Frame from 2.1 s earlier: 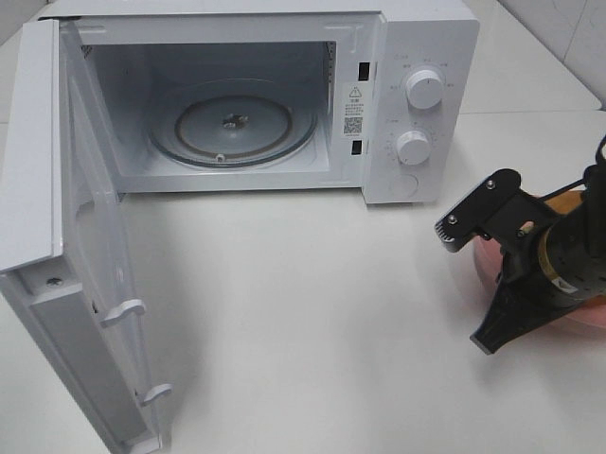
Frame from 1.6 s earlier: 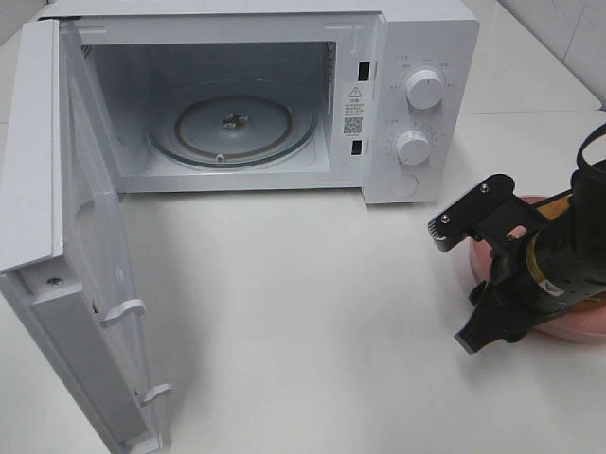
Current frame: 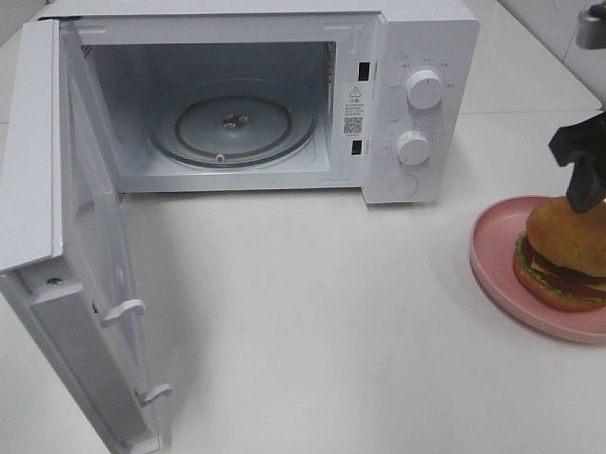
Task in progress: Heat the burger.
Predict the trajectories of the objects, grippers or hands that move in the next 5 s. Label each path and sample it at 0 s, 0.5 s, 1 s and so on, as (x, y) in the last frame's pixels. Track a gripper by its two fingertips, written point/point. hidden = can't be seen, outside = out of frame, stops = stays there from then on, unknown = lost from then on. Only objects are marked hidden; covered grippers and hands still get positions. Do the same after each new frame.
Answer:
white microwave door: (76, 232) (76, 232) (76, 232) (76, 232) (76, 232) (93, 226) (113, 219) (134, 212) (188, 175) (214, 132) (216, 118)
left gripper: outside outside outside outside outside outside outside (72, 146)/(85, 201) (123, 145)/(130, 204) (194, 137)/(204, 189) (239, 116)/(261, 154)

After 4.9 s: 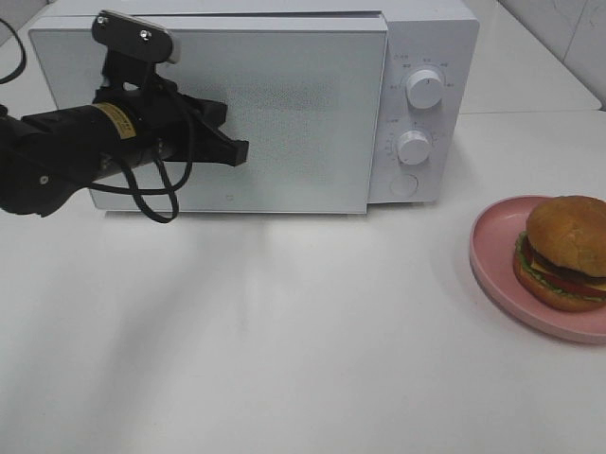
left gripper: (225, 113)/(247, 151) (291, 124)/(312, 158) (324, 108)/(347, 132) (345, 97)/(368, 116) outside outside outside outside outside outside outside

